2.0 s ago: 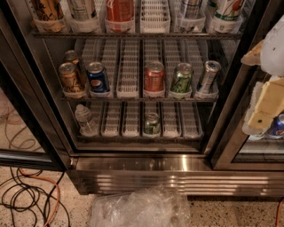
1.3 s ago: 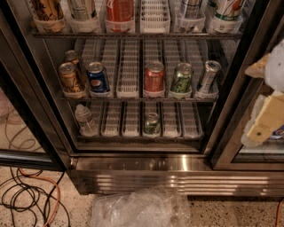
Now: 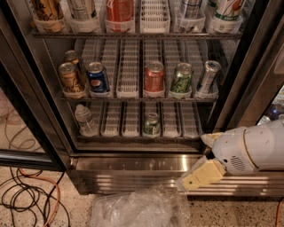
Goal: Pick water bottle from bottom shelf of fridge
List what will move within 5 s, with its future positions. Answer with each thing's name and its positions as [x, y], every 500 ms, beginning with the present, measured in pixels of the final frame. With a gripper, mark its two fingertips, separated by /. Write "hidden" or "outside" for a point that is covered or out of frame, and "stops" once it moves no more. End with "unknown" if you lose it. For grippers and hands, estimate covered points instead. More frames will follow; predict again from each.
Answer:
robot gripper: [178, 187]/[201, 137] [165, 189]/[189, 144] [146, 183]/[171, 141] [139, 184]/[162, 140] [136, 183]/[160, 139] [127, 168]/[153, 127] [124, 157]/[152, 118] [119, 162]/[147, 121] [110, 160]/[139, 121] [110, 159]/[139, 120] [107, 160]/[137, 122]

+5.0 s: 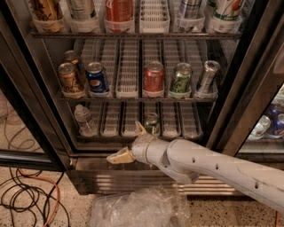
clear water bottle: [86, 121] [86, 121] [86, 121] [86, 121] [86, 121] [85, 121] [84, 121] [80, 123] [80, 123] [85, 120] [89, 118]
robot gripper: [107, 160]/[137, 122] [101, 155]/[131, 119] [95, 150]/[126, 116] [87, 146]/[118, 113] [74, 143]/[106, 111] [67, 139]/[98, 109] [60, 135]/[89, 107] [64, 127]/[80, 110] [66, 126]/[79, 111] [71, 120]/[85, 108] [77, 113]/[92, 105]

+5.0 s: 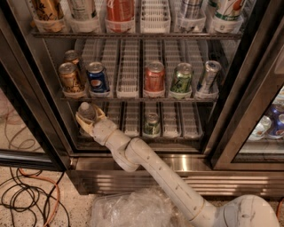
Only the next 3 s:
clear water bottle: [89, 118] [91, 117] [92, 117] [107, 127] [113, 133] [117, 134] [122, 134]
robot gripper: [77, 113]/[92, 105] [80, 113]/[96, 104] [83, 112]/[99, 103] [96, 120]/[111, 111] [102, 125]/[117, 118] [107, 126]/[121, 118] [111, 126]/[126, 118]

